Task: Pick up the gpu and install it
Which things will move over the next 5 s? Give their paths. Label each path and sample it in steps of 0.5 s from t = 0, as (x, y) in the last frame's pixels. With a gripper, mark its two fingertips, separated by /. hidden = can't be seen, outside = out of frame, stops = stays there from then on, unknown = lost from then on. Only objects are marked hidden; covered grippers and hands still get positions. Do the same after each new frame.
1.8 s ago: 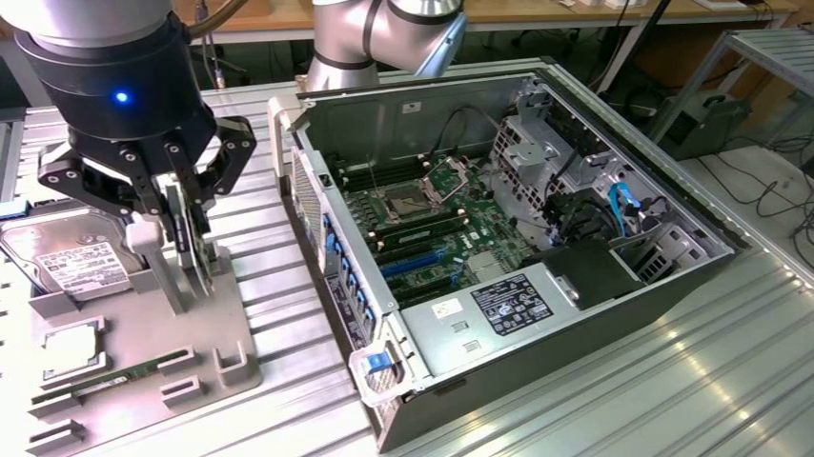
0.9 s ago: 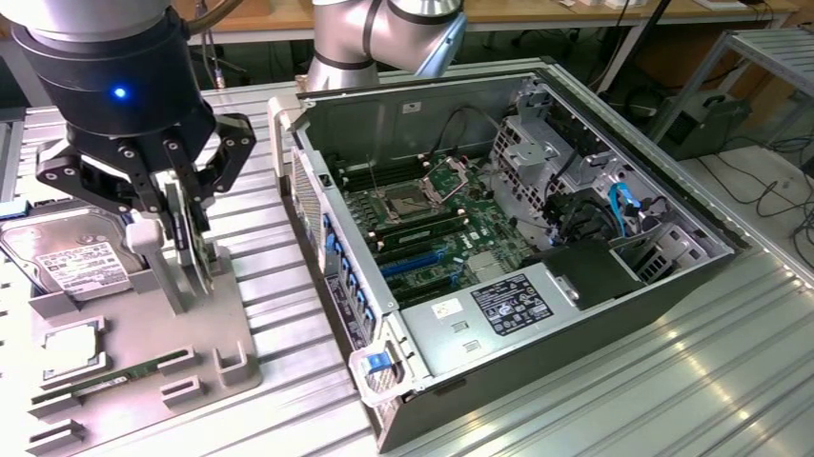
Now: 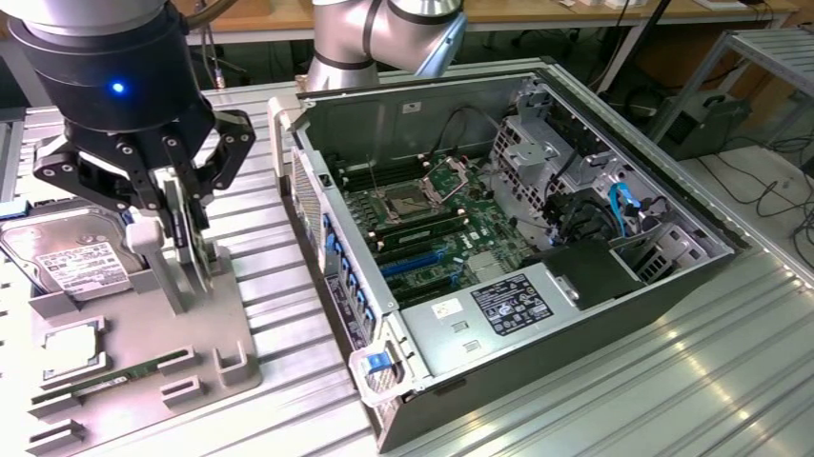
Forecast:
graphics card: (186, 228) (185, 227) (184, 224) (183, 221) (182, 219) (181, 216) (181, 214) (180, 212) (179, 210) stops
gripper: (200, 224)/(177, 229) (199, 222)/(176, 227) (199, 220)/(176, 226) (197, 217)/(174, 222) (196, 214)/(173, 219) (196, 212)/(172, 217) (195, 210)/(171, 215) (195, 208)/(171, 214) (194, 207)/(170, 212) stops

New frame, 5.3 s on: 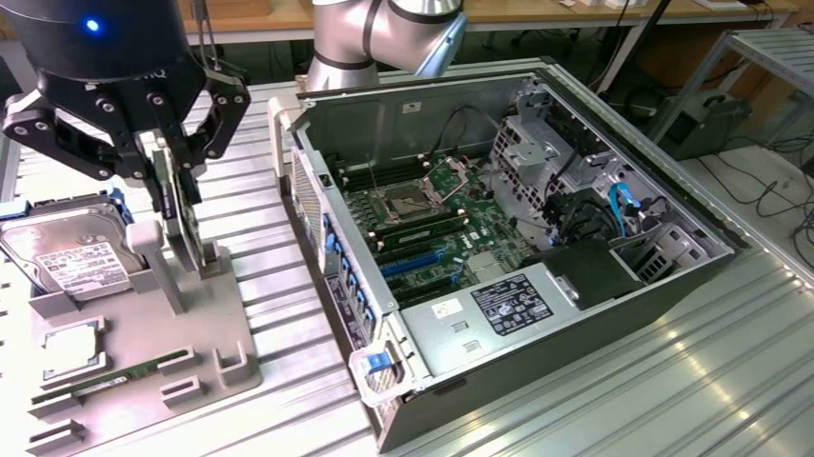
graphics card: (175, 203) (173, 198) (170, 192) (167, 184) (163, 175) (172, 173) (182, 172) (191, 170) (200, 168) (209, 166) (219, 164)
gripper: (191, 198)/(167, 204) (190, 194)/(165, 199) (188, 188)/(163, 193) (182, 172)/(156, 177) (182, 170)/(155, 175) (186, 169)/(160, 174) (200, 166)/(174, 172) (208, 165)/(183, 170) (213, 164)/(188, 169) (222, 163)/(197, 168) (231, 161)/(206, 166)

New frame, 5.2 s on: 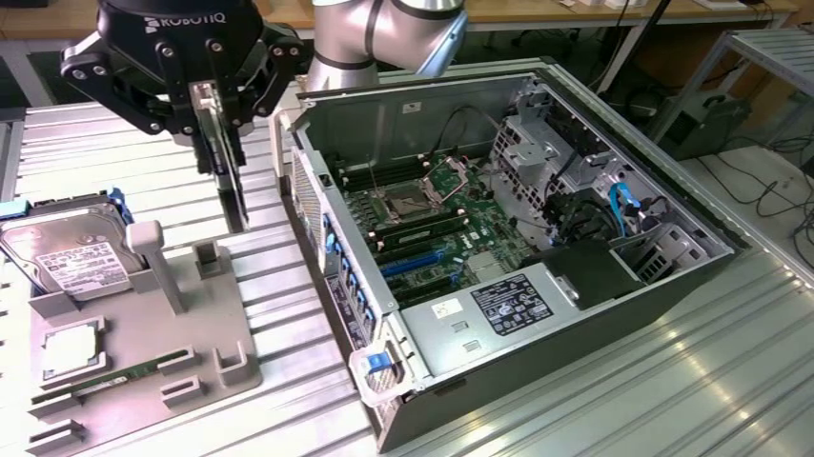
graphics card: (223, 164) (230, 163) (237, 162) (243, 160) (251, 159) (259, 158) (268, 156) (286, 154) (324, 150) (364, 145) (387, 142)
gripper: (234, 161)/(210, 166) (241, 160)/(217, 164) (247, 158)/(223, 163) (253, 157)/(230, 162) (260, 156)/(236, 161) (268, 155)/(245, 160) (277, 153)/(255, 158) (288, 152)/(266, 156) (326, 146)/(306, 150) (366, 141)/(347, 144) (397, 137)/(379, 141)

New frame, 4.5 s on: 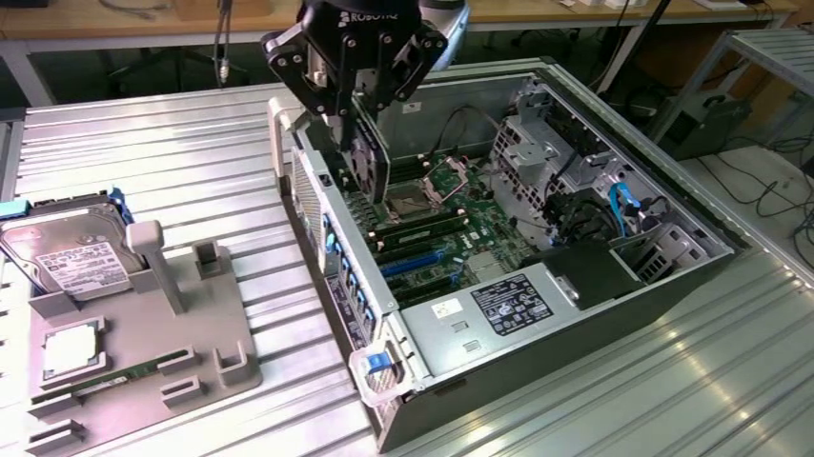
graphics card: (364, 145) (387, 142) (402, 139) (406, 138) (410, 138) (415, 138) (421, 137) (427, 136) (433, 135) (439, 135) (442, 134)
gripper: (366, 141)/(347, 144) (397, 137)/(379, 141) (401, 136)/(383, 140) (406, 136)/(388, 139) (410, 135)/(392, 139) (413, 135)/(396, 138) (421, 134)/(403, 137) (428, 133)/(411, 136) (433, 133)/(417, 136) (440, 132)/(424, 136) (444, 132)/(428, 135)

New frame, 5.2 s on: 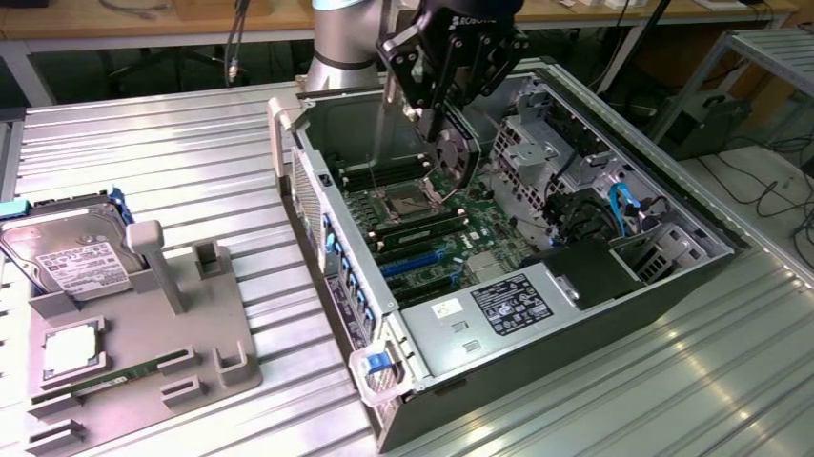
graphics card: (444, 133) (448, 133) (451, 133) (454, 132) (456, 132) (463, 131) (471, 130) (479, 129) (485, 128) stops
gripper: (446, 132)/(429, 135) (450, 132)/(433, 135) (452, 132)/(436, 135) (456, 132)/(440, 135) (459, 132)/(443, 135) (465, 131)/(450, 135) (473, 131)/(458, 135) (487, 130)/(473, 133) (497, 129)/(482, 132) stops

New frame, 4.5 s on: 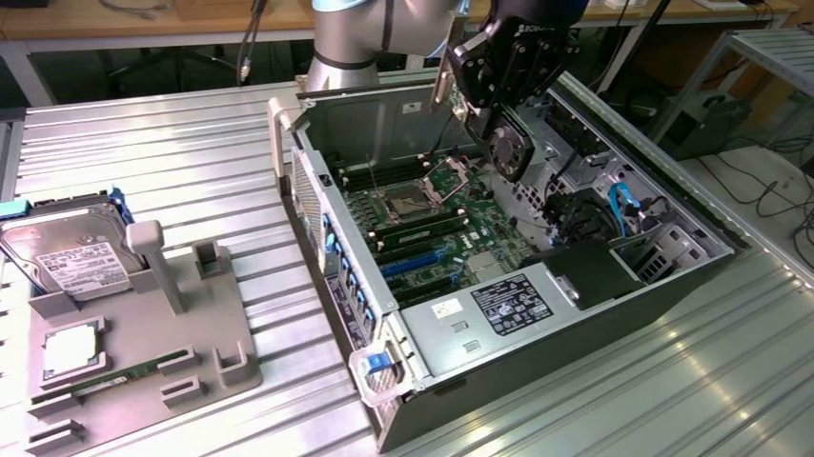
graphics card: (492, 127) (492, 127) (491, 127) (491, 127) (489, 126) (487, 125) (485, 124) (482, 123) (480, 122) stops

